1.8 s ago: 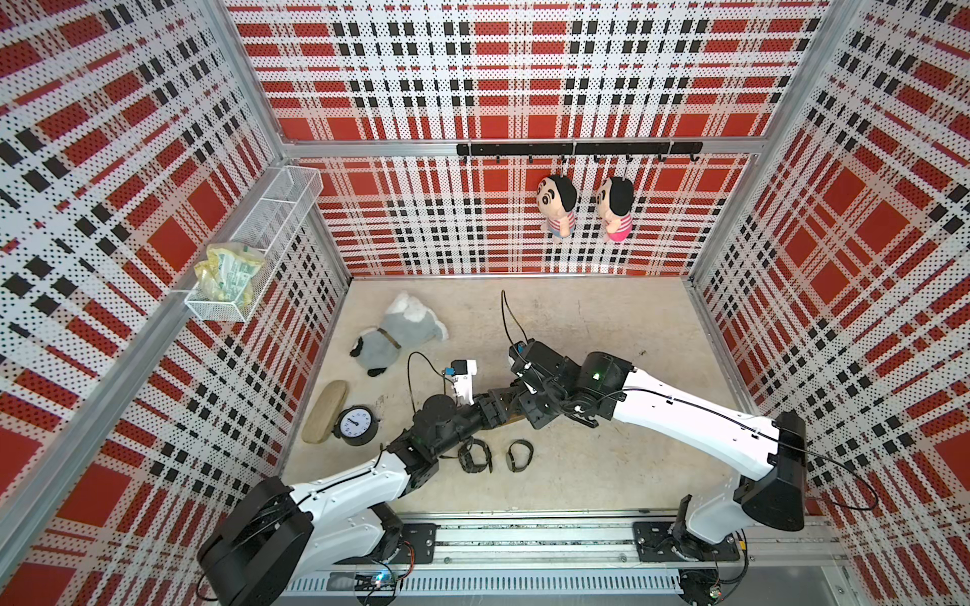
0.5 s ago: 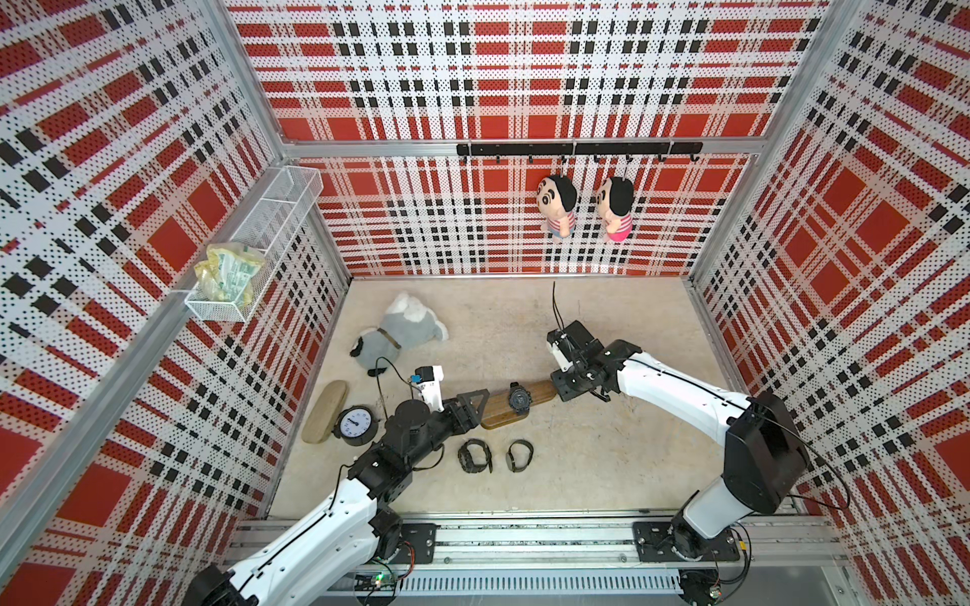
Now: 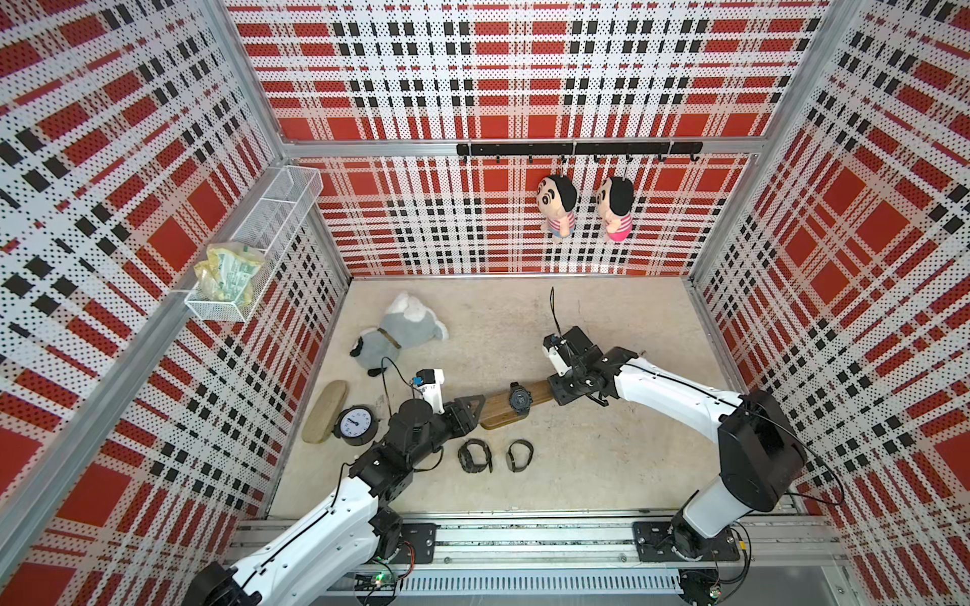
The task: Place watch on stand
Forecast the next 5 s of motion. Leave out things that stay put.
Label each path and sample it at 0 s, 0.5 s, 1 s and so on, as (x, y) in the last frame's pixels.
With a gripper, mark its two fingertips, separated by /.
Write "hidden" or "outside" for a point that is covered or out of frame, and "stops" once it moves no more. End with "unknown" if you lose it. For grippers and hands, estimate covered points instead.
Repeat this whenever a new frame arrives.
slim watch with grey dial: (520, 454) (520, 454) (520, 454) (520, 454) (520, 454) (520, 454) (520, 454) (520, 454) (521, 454) (526, 450) (533, 436)
robot's left gripper: (469, 403)/(483, 398) (472, 407)/(482, 404) (473, 408)/(481, 405) (475, 407)/(482, 405) (475, 407)/(482, 404) (461, 394)/(480, 388) (446, 397)/(472, 389) (443, 400)/(474, 390) (442, 401)/(474, 391) (443, 401)/(474, 391) (468, 391)/(495, 391)
robot's right gripper: (551, 391)/(564, 385) (546, 392)/(559, 385) (541, 395)/(554, 387) (534, 398)/(550, 390) (528, 400)/(549, 391) (543, 387)/(562, 381) (534, 441)/(551, 434) (525, 453)/(540, 450) (528, 453)/(539, 451) (532, 452)/(535, 452) (541, 420)/(542, 420)

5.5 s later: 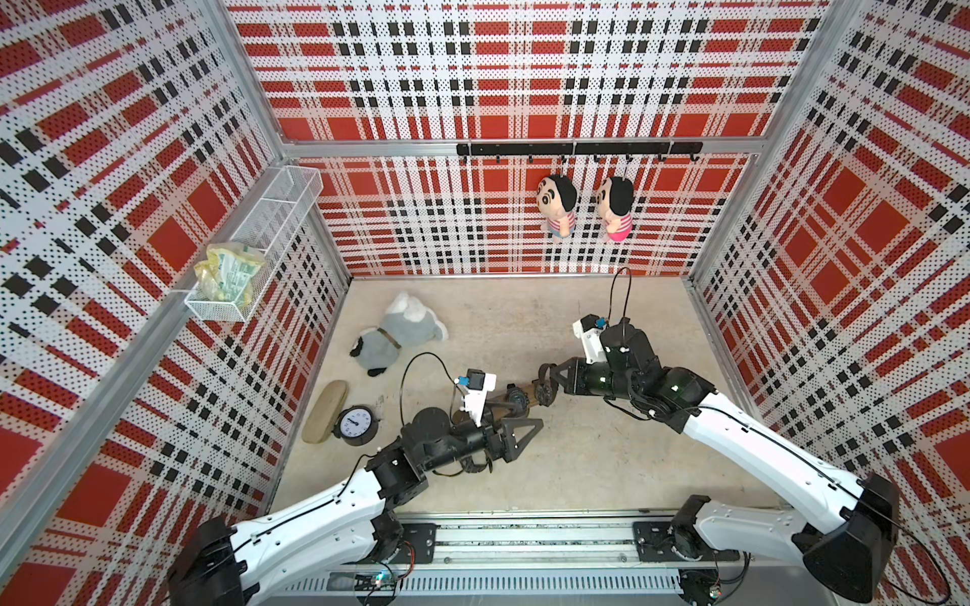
robot's left gripper: (520, 405)/(541, 422) (523, 396)/(545, 409) (522, 393)/(540, 402) (529, 393)/(545, 400) (532, 395)/(547, 401) (533, 395)/(547, 400) (535, 397)/(546, 401) (527, 390)/(537, 393) (465, 395)/(480, 390) (433, 425)/(451, 416) (432, 431)/(450, 423)
robot's right gripper: (552, 372)/(553, 373) (547, 367)/(548, 368) (548, 371)/(549, 371) (546, 372)/(547, 372) (545, 372)/(547, 372) (542, 375)/(543, 375) (541, 376)/(542, 376) (537, 375)/(554, 374) (561, 376)/(583, 374) stops

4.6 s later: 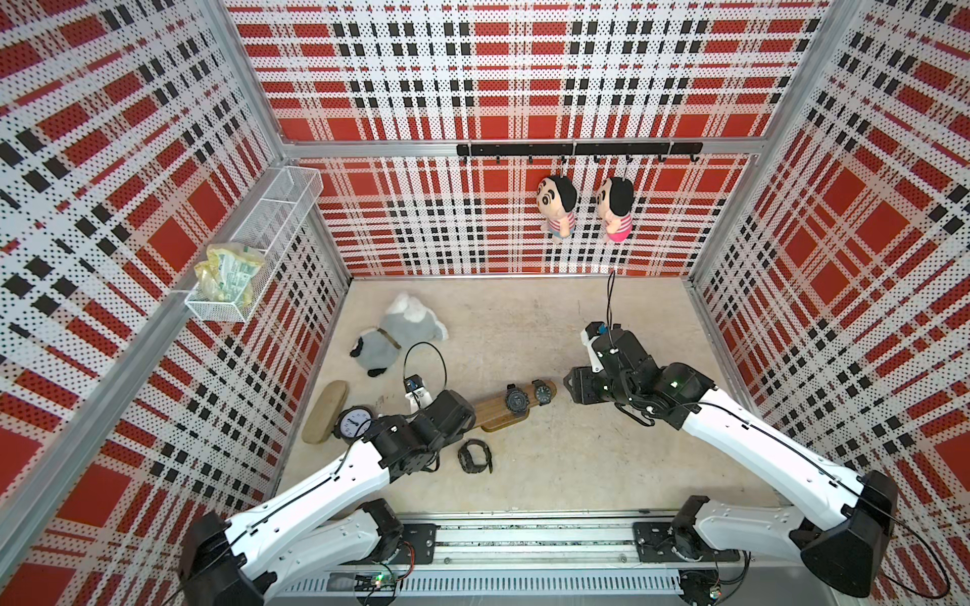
robot's left gripper: (431, 427)/(449, 418) (435, 431)/(452, 423) (441, 431)/(458, 424) (437, 435)/(453, 428) (433, 436)/(450, 428) (443, 434)/(460, 428) (451, 429)/(468, 423) (459, 421)/(475, 416) (478, 412)/(495, 409) (481, 411)/(509, 406) (460, 396)/(494, 387)
robot's right gripper: (565, 381)/(586, 379) (565, 382)/(586, 379) (565, 382)/(585, 380) (563, 384)/(583, 382) (563, 384)/(583, 382) (563, 384)/(583, 382) (563, 389)/(583, 386) (562, 389)/(583, 387) (562, 391)/(584, 388) (564, 393)/(585, 391) (555, 400)/(576, 396)

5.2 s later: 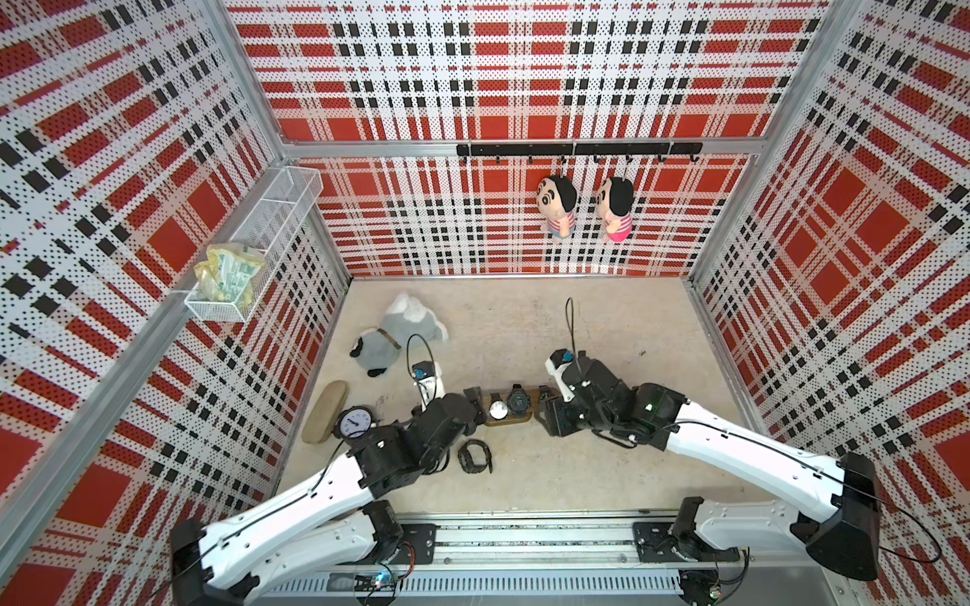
black sports watch: (474, 456) (474, 456) (474, 456) (474, 456) (474, 457) (474, 458) (479, 449) (491, 407) (515, 387) (519, 383) (521, 381)
robot's left gripper: (444, 402)/(480, 390) (426, 416)/(462, 399) (421, 422)/(456, 403) (421, 423)/(456, 404) (421, 423)/(456, 404) (421, 423)/(456, 404) (421, 424)/(455, 405) (432, 410)/(464, 396) (485, 398)/(517, 401) (506, 394)/(534, 400) (505, 395)/(531, 397)
robot's right gripper: (535, 414)/(555, 408) (493, 464)/(512, 453) (478, 461)/(494, 452) (483, 459)/(495, 453) (483, 457)/(491, 453) (484, 456)/(491, 452) (486, 453)/(488, 452) (502, 405)/(505, 404) (531, 384)/(533, 384) stops

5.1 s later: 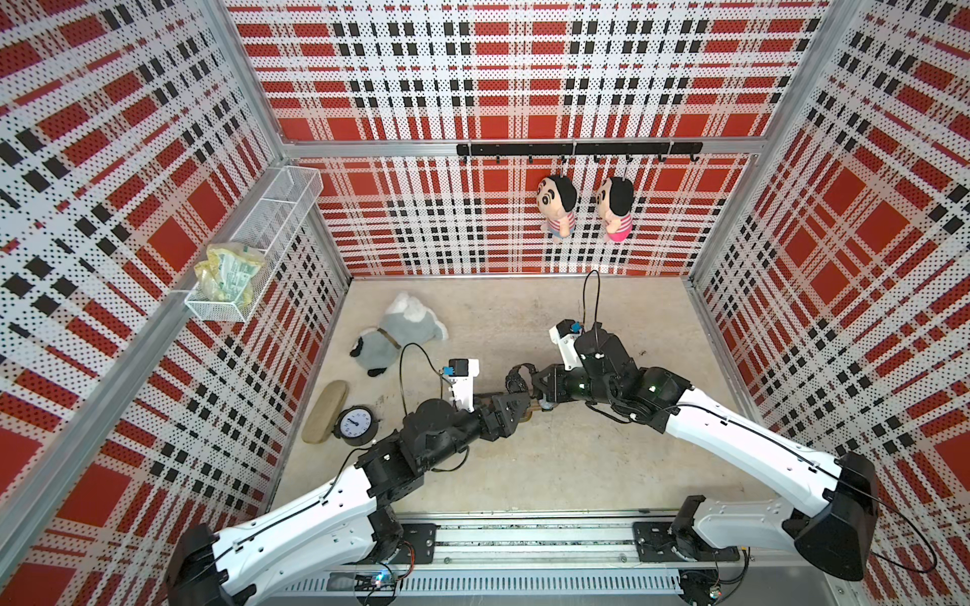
black sports watch: (521, 380) (519, 380) (516, 381) (513, 383) (511, 385) (491, 391) (464, 397) hidden hidden hidden hidden
robot's left gripper: (503, 394)/(528, 396) (508, 393)/(526, 394) (512, 397)/(529, 398) (507, 392)/(522, 393) (504, 391)/(518, 391) (484, 391)/(500, 388) (437, 416)/(458, 406) (427, 422)/(449, 412) (437, 416)/(459, 409) (441, 412)/(463, 407) (438, 402)/(460, 398)
robot's right gripper: (533, 380)/(536, 380) (530, 380)/(533, 380) (528, 382)/(530, 382) (527, 383)/(529, 383) (525, 385)/(527, 384) (530, 385)/(556, 380) (562, 396)/(589, 391) stops

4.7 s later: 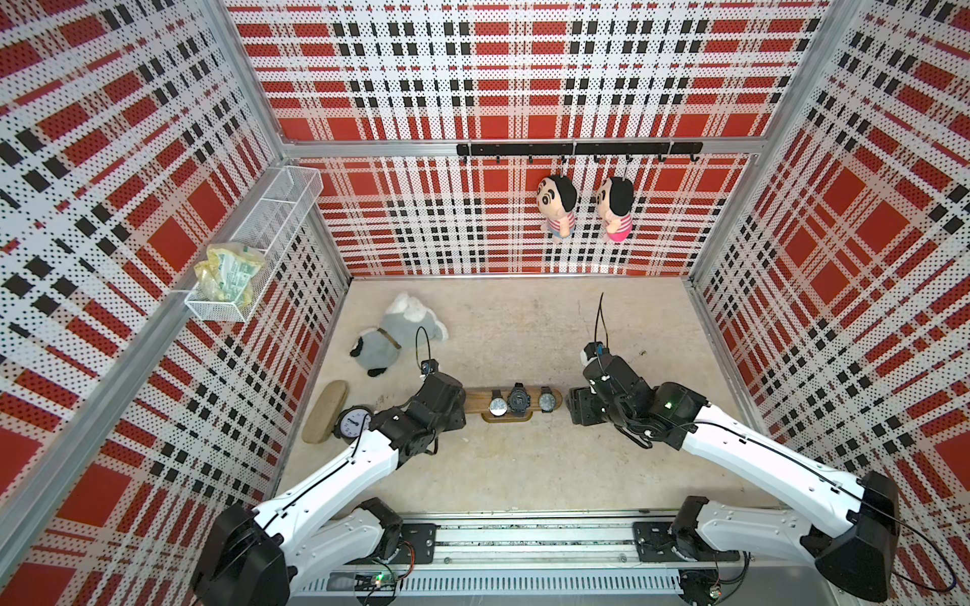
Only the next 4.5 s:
robot's left gripper: (438, 409)/(460, 404) (440, 402)/(462, 399) (449, 398)/(470, 397) (462, 395)/(483, 398) (470, 396)/(491, 402) (477, 397)/(502, 405) (468, 381)/(502, 390) (389, 361)/(433, 356) (333, 374)/(371, 354) (353, 369)/(390, 355)
robot's right gripper: (567, 400)/(593, 396) (566, 401)/(593, 396) (566, 401)/(592, 396) (565, 402)/(591, 397) (564, 404)/(589, 398) (563, 405)/(588, 398) (563, 404)/(591, 397) (603, 361)/(645, 355) (638, 347)/(678, 349) (633, 362)/(671, 363)

